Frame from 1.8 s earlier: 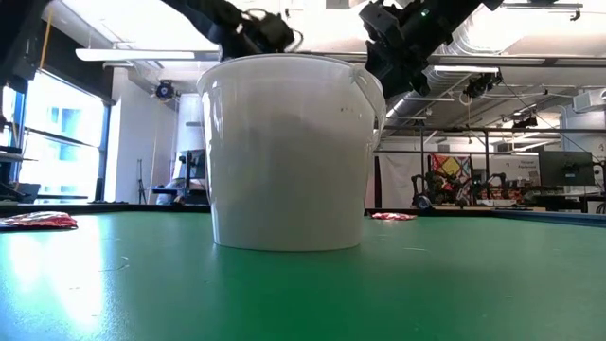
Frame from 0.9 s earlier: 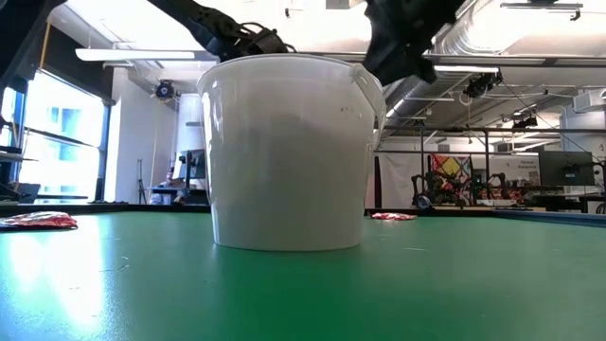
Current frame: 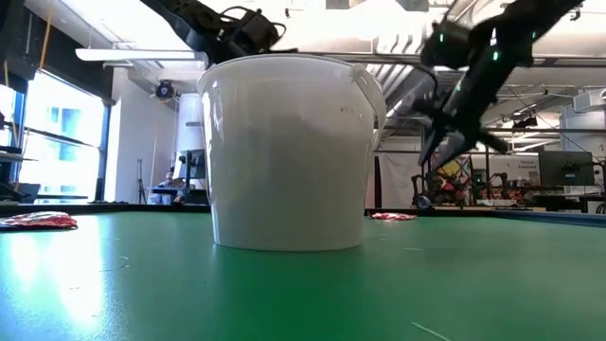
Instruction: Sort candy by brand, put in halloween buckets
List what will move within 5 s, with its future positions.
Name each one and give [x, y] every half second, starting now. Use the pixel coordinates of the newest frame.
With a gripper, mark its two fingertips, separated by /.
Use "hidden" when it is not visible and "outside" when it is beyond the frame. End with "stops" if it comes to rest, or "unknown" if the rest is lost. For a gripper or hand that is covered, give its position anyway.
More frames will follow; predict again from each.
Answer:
red candy packet: [393, 216] [393, 216] [391, 216] [389, 216] [388, 216] [389, 216] [395, 216] [405, 217] stops
robot's left gripper: [300, 126]/[307, 123] [268, 119]/[274, 115] [245, 126]/[252, 122] [242, 132]/[249, 128] [242, 133]/[249, 129] [236, 141]/[242, 137] [235, 142]/[241, 138] [235, 142]/[241, 138] [236, 141]/[243, 137] [232, 145]/[238, 141] [231, 132]/[234, 130]
robot's right gripper: [419, 165]/[429, 170] [406, 191]/[428, 202] [397, 213]/[412, 220] [404, 217]/[405, 218] [381, 188]/[385, 189] [362, 214]/[372, 215] [376, 217]/[376, 218] [395, 197]/[397, 197] [401, 218]/[403, 217] [396, 217]/[396, 217] [385, 194]/[386, 195]

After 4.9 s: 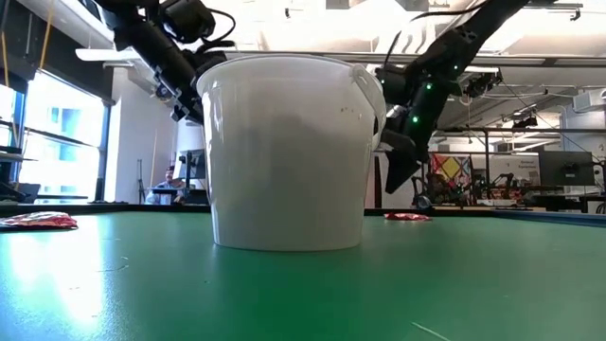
red candy packet: [407, 217] [409, 215] [401, 211] [382, 214] [362, 216] [362, 216] [362, 216] [363, 217] [369, 212] [381, 192] hidden
robot's left gripper: [231, 133]/[234, 131] [222, 139]/[225, 136] [220, 140]/[223, 138] [219, 141]/[222, 139] [221, 139]/[222, 138] [220, 126]/[221, 125] [215, 126]/[215, 126] [208, 131]/[208, 131] [208, 131]/[208, 131] [208, 131]/[208, 131] [201, 138]/[201, 137]
robot's right gripper: [386, 192]/[387, 193] [393, 219]/[398, 217] [393, 209]/[393, 209] [359, 142]/[359, 142] [323, 90]/[323, 90] [358, 138]/[358, 138] [370, 192]/[370, 193] [358, 221]/[359, 220] [367, 217]/[367, 217] [379, 160]/[379, 160] [330, 113]/[331, 113]

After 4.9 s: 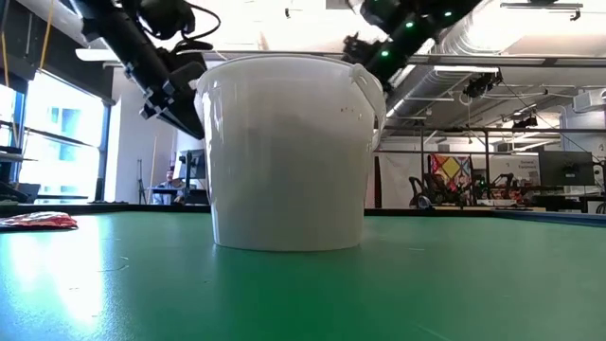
robot's left gripper: [204, 136]/[204, 136] [186, 128]/[186, 127] [182, 125]/[182, 125] [180, 126]/[181, 126] [180, 127]/[180, 126] [174, 131]/[174, 131] stops
robot's right gripper: [340, 110]/[340, 110] [331, 122]/[331, 122] [370, 150]/[370, 150] [389, 191]/[402, 203] [379, 209]/[392, 221] [373, 202]/[383, 213] [359, 216]/[365, 223] [363, 208]/[363, 208] [370, 155]/[370, 155] [343, 103]/[343, 103] [312, 129]/[312, 129]

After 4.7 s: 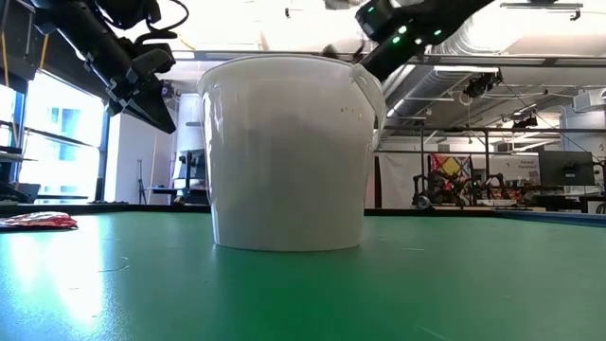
red candy packet: hidden [368, 215] [368, 215] [368, 215] [368, 215] [372, 212] [380, 203] [385, 205] [384, 214] stops
robot's right gripper: [325, 109]/[325, 109] [324, 120]/[324, 120] [380, 151]/[380, 151] [366, 181]/[381, 186] [364, 210]/[380, 213] [374, 220]/[377, 220] [384, 203]/[384, 203] [377, 142]/[377, 142] [384, 158]/[393, 161] [382, 205]/[399, 209] [384, 215]/[401, 218]

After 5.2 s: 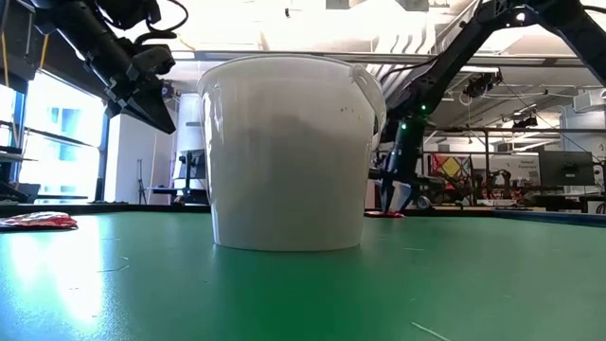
red candy packet: [384, 214] [383, 213] [395, 210] [399, 211] [401, 213] [402, 214] [401, 213] [400, 212] [399, 208] [384, 192] hidden
robot's left gripper: [174, 131]/[174, 131] [173, 132]/[174, 131] [173, 132]/[174, 131] [173, 132]/[174, 131] [173, 132]/[173, 131] [166, 136]/[167, 136] [160, 140]/[161, 140] stops
robot's right gripper: [384, 216]/[395, 218] [389, 213]/[389, 213] [383, 178]/[383, 178] [382, 149]/[383, 149] [402, 181]/[403, 176] [406, 204]/[402, 197] [403, 218]/[401, 206] [398, 214]/[398, 203] [399, 210]/[399, 210] [383, 194]/[383, 194] [368, 121]/[368, 121]

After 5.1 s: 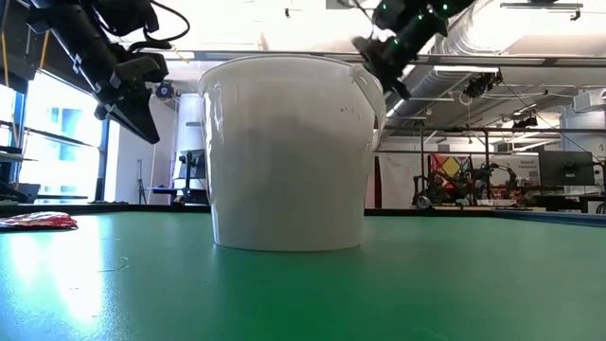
robot's left gripper: [157, 142]/[158, 141] [160, 140]/[161, 140] [162, 139]/[163, 138] [166, 137]/[166, 136] [165, 137]/[166, 136] [165, 137]/[166, 136] [161, 134]/[161, 133] [108, 135]/[108, 135] [35, 141]/[34, 140] [25, 191]/[13, 191] [52, 203]/[45, 205]
robot's right gripper: [356, 104]/[356, 104] [314, 117]/[314, 117] [306, 143]/[306, 143] [307, 150]/[315, 157] [315, 129]/[328, 136] [308, 154]/[310, 154] [300, 131]/[300, 131] [288, 85]/[288, 85] [286, 60]/[286, 60] [295, 39]/[295, 39] outside

